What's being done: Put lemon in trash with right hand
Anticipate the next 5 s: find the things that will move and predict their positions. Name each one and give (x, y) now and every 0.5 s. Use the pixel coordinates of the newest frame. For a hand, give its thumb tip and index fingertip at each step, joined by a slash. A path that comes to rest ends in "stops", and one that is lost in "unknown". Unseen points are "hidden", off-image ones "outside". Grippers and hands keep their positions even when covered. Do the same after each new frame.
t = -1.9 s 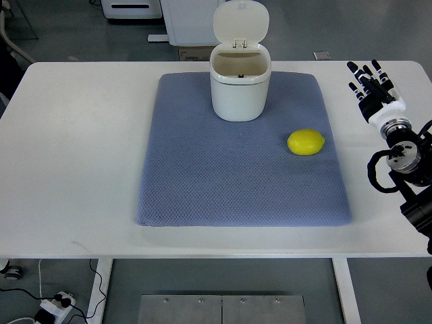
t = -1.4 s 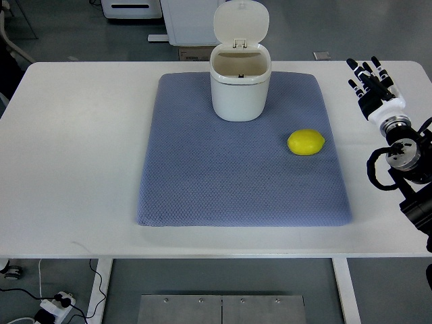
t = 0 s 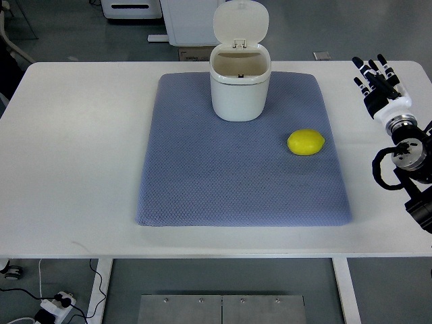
black and white five-fingered robot hand: (354, 59)/(379, 56) (354, 58)/(382, 52) (348, 56)/(379, 29) (351, 69)/(373, 24) (350, 82)/(358, 32) (346, 95)/(341, 43) (341, 109)/(322, 55) (329, 126)/(303, 78) (323, 143)/(294, 98) (320, 153)/(290, 112) (315, 161)/(288, 123)

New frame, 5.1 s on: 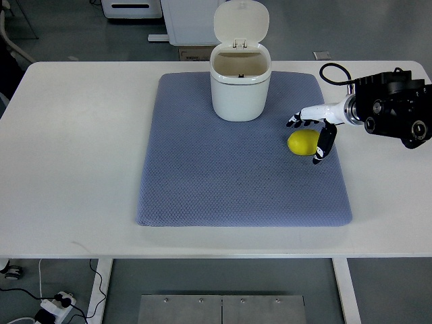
yellow lemon: (306, 142) (306, 142) (306, 142) (305, 142) (304, 141) (320, 115) (323, 70) (298, 38) (259, 21) (253, 23) (252, 32)
black and white five-fingered robot hand: (315, 163)/(288, 126) (314, 161)/(289, 128) (313, 159)/(290, 131) (312, 156)/(291, 132) (308, 155)/(293, 132) (323, 129)/(308, 106) (325, 86)/(312, 58) (300, 55)/(288, 25) (261, 40)/(249, 8) (255, 41)/(244, 10) (253, 50)/(244, 19)

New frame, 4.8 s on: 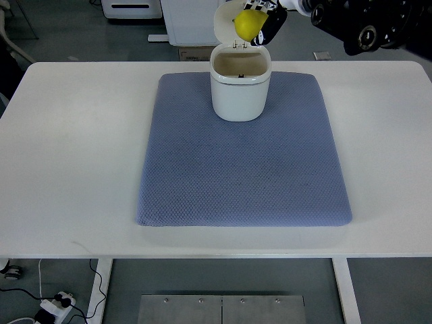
yellow lemon: (252, 26) (253, 41) (255, 45) (256, 46) (255, 44) (250, 66) hidden hidden hidden hidden hidden
black and white five-fingered robot hand: (253, 44)/(243, 13) (253, 58)/(246, 28) (254, 62)/(248, 32) (255, 63)/(250, 33) (255, 61)/(249, 31) (255, 64)/(247, 32) (250, 70)/(239, 38) (242, 76)/(230, 47) (259, 63)/(251, 37) (284, 46)/(282, 22) (308, 38)/(311, 17)

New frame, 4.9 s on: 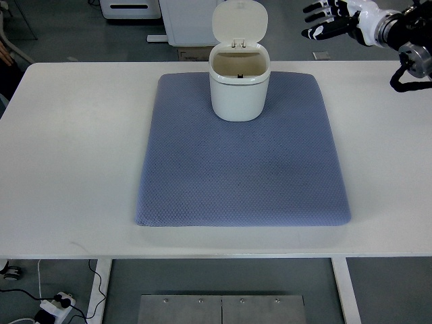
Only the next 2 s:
black and white five-fingered robot hand: (303, 33)/(304, 10) (326, 56)/(333, 39) (335, 65)/(349, 54) (334, 65)/(355, 60) (334, 65)/(362, 65)

